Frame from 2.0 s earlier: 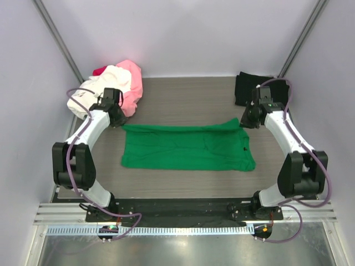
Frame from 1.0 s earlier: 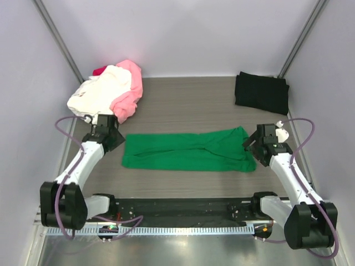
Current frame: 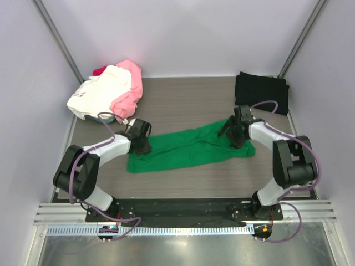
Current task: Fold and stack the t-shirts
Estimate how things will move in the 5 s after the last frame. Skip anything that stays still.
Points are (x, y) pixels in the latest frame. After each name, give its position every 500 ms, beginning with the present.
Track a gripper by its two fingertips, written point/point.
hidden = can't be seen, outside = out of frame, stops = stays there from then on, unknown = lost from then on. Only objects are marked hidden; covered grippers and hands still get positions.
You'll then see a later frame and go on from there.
green t-shirt: (191, 147) (188, 142) (185, 138) (185, 136) (185, 136) (185, 136) (185, 136) (185, 137) (185, 139) (184, 128) (184, 121)
robot's left gripper: (146, 152)/(149, 151) (170, 178)/(174, 176) (183, 180)/(187, 178) (169, 162)/(181, 159) (151, 178)/(162, 174) (153, 186)/(163, 182) (157, 186)/(165, 182) (165, 184)/(167, 183) (168, 187)/(168, 187) (168, 160)/(168, 160) (163, 131)/(163, 131)
robot's right gripper: (219, 136)/(230, 146) (196, 100)/(206, 107) (183, 92)/(192, 98) (190, 94)/(204, 100) (209, 168)/(223, 172) (199, 182)/(208, 185) (203, 187)/(204, 188) (201, 187)/(202, 187) (207, 188)/(207, 188) (205, 160)/(206, 161) (206, 127)/(207, 127)

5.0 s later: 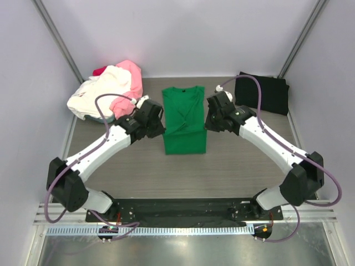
green t-shirt: (184, 120) (185, 120) (185, 119) (185, 119) (185, 119) (185, 119) (185, 119) (185, 119) (186, 132) (190, 149) (190, 149)
robot's left gripper: (163, 131)/(163, 131) (165, 118)/(166, 118) (167, 120)/(168, 120) (161, 113)/(165, 111) (161, 146)/(170, 142) (162, 152)/(170, 149) (165, 152)/(170, 149) (169, 150)/(169, 150) (173, 160)/(173, 160) (175, 178)/(175, 178) (173, 156)/(173, 156)
robot's right gripper: (206, 127)/(207, 127) (205, 120)/(206, 120) (204, 121)/(205, 121) (197, 102)/(208, 105) (203, 143)/(214, 146) (201, 151)/(208, 153) (203, 149)/(206, 151) (203, 150)/(204, 150) (210, 159)/(211, 159) (221, 169)/(221, 169) (220, 148)/(220, 149)

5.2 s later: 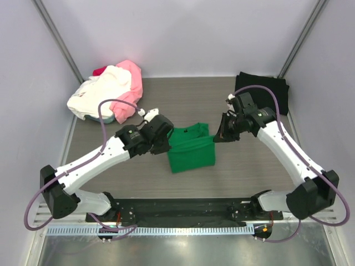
green t-shirt: (190, 148) (187, 146) (186, 142) (186, 141) (186, 141) (186, 144) (186, 146) (186, 146) (185, 146) (189, 142) (223, 119)
robot's left gripper: (167, 148)/(167, 148) (162, 134)/(162, 134) (162, 127)/(162, 127) (148, 123)/(158, 119) (173, 148)/(179, 145) (174, 156)/(178, 154) (152, 141)/(162, 140) (131, 153)/(141, 153) (129, 153)/(138, 153) (127, 153)/(136, 152) (126, 152)/(134, 152)
robot's right gripper: (216, 140)/(216, 141) (207, 127)/(207, 127) (203, 123)/(203, 123) (201, 120)/(214, 124) (195, 149)/(199, 150) (198, 160)/(200, 161) (195, 143)/(211, 148) (202, 138)/(218, 143) (195, 134)/(202, 137) (200, 132)/(201, 132) (234, 106)/(235, 106)

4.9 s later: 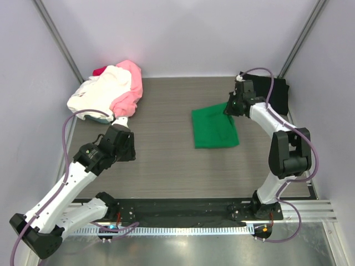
green t-shirt: (214, 127) (248, 96) (247, 85) (252, 80) (256, 86) (258, 90) stops
robot's left gripper: (127, 152)/(135, 152) (125, 152)/(133, 151) (123, 151)/(130, 150) (123, 151)/(130, 150) (123, 151)/(130, 150) (123, 151)/(130, 150) (122, 151)/(129, 150) (122, 151)/(129, 150) (115, 151)/(131, 148) (111, 151)/(133, 147) (111, 151)/(132, 147)
robot's right gripper: (226, 112)/(226, 113) (251, 80)/(252, 80) (252, 67)/(253, 67) (259, 65)/(260, 65) (266, 69)/(267, 69) (270, 84)/(281, 90) (275, 75)/(288, 84) (265, 66)/(276, 78) (203, 125)/(216, 130) (185, 167)/(199, 167) (186, 171)/(200, 171)

